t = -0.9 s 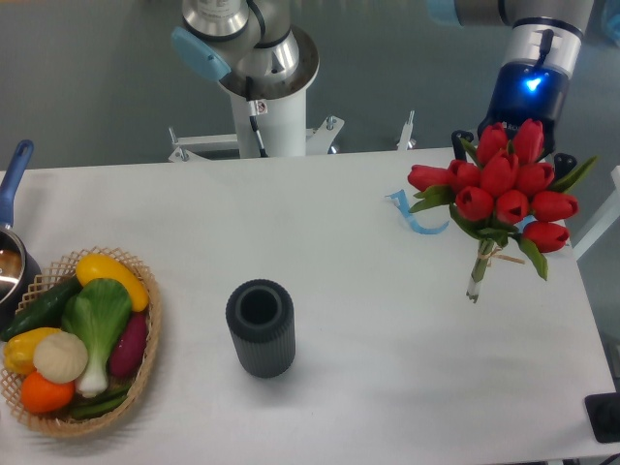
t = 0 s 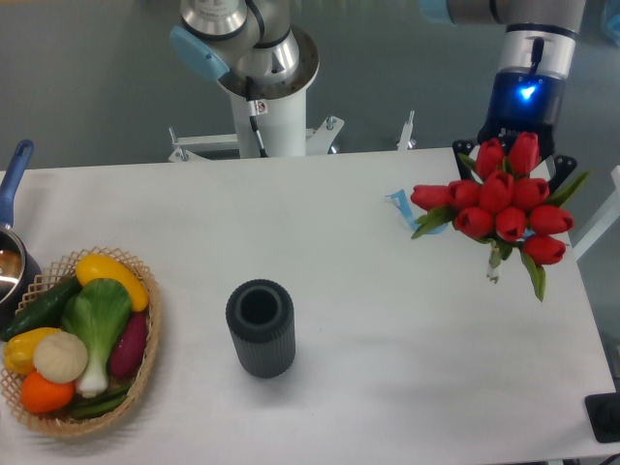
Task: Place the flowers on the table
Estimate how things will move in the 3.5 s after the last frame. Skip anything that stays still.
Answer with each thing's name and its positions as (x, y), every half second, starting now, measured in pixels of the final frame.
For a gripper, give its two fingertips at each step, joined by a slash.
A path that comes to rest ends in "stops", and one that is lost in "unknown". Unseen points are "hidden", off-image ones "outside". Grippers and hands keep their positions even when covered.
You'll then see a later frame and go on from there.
red tulip bouquet: (500, 206) (464, 253) (440, 296) (428, 338) (422, 357) stops
gripper: (511, 233)/(481, 227) (502, 250)/(474, 246) (472, 276)/(449, 270) (456, 331)/(437, 321) (446, 350)/(423, 336) (470, 343)/(423, 312) (523, 256)/(472, 221) (558, 198)/(516, 161)

